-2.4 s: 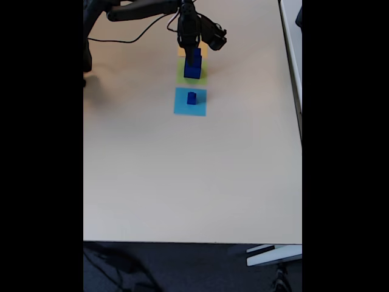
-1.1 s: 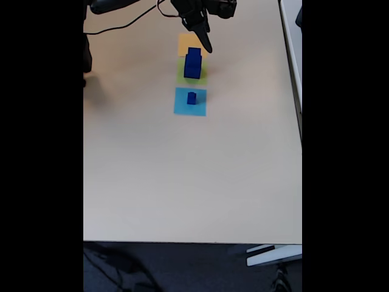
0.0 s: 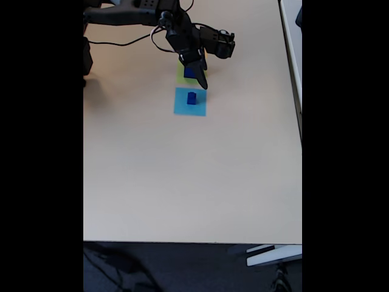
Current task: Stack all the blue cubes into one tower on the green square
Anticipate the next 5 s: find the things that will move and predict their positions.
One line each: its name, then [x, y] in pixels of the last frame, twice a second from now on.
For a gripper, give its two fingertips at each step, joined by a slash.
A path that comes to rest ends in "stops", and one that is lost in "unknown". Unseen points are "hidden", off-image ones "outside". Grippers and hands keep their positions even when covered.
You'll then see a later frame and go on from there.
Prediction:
gripper: [208, 70]/[208, 87] [204, 79]/[203, 96] [200, 83]/[200, 99] [196, 87]/[196, 103] [195, 91]/[196, 106] [195, 91]/[196, 107] [195, 92]/[195, 104] [195, 92]/[196, 101] [195, 92]/[195, 97] [195, 92]/[195, 94] [195, 92]/[195, 94]

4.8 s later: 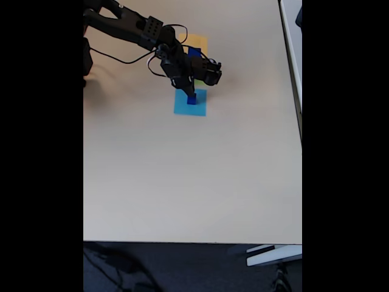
tiny blue cube: [192, 94] [193, 90] [197, 79] [201, 49] [200, 18] [196, 27] hidden hidden [194, 44] stops
gripper: [195, 92]/[195, 94] [194, 89]/[194, 90] [195, 82]/[195, 84] [207, 50]/[207, 52] [202, 14]/[202, 15] [199, 26]/[199, 27] [198, 38]/[198, 39] [198, 39]/[198, 41] [198, 42]/[198, 44] [198, 44]/[198, 45] [198, 44]/[197, 50]

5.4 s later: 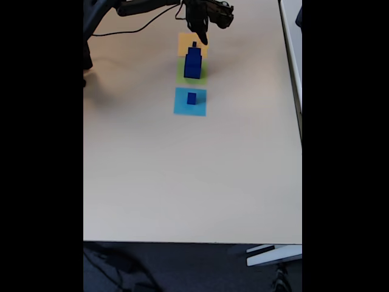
gripper: [207, 36]/[207, 45] [222, 15]/[225, 35] [228, 30]/[234, 55] [223, 58]/[227, 82] [215, 72]/[216, 95] [208, 79]/[209, 103] [202, 86]/[202, 107] [200, 87]/[200, 104] [200, 82]/[201, 100] [195, 83]/[197, 103] [192, 88]/[195, 107]

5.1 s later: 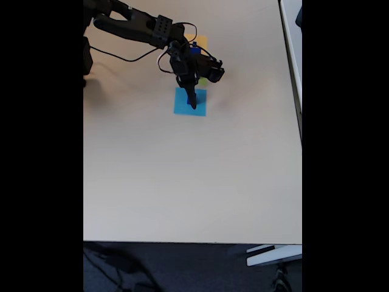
small blue cube: [191, 99] [191, 99] [191, 99] [191, 99] [192, 96] [194, 85] [196, 75] [200, 55] [203, 39] [199, 43] [197, 47]
gripper: [193, 88]/[195, 108] [194, 92]/[196, 112] [194, 95]/[195, 113] [193, 97]/[194, 108] [192, 97]/[193, 103] [194, 95]/[194, 100] [197, 80]/[197, 84] [200, 51]/[200, 56] [205, 38]/[205, 43] [201, 43]/[201, 48] [198, 47]/[198, 51]

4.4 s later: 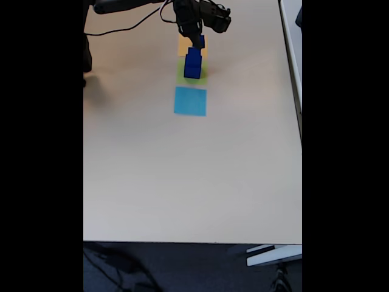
small blue cube: [200, 42] [198, 46] [197, 48] stops
gripper: [202, 42]/[202, 47] [199, 45]/[199, 50] [198, 48]/[198, 52] [197, 47]/[197, 51] [197, 49]/[196, 53] [196, 49]/[196, 53] [197, 49]/[196, 56] [197, 49]/[196, 60] [199, 47]/[198, 61] [208, 15]/[209, 32] outside/[217, 16]

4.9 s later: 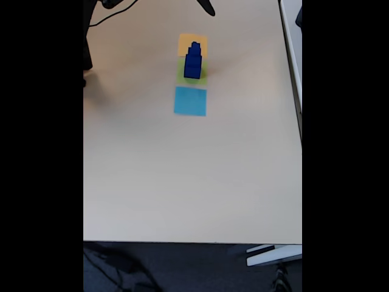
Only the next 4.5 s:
gripper: outside/[215, 15] [213, 4]/[216, 20] [206, 24]/[207, 39] [200, 35]/[201, 48] [197, 38]/[197, 51] [197, 43]/[197, 55] [197, 44]/[198, 52] [197, 45]/[197, 47] [195, 45]/[195, 46] [195, 25]/[195, 26]

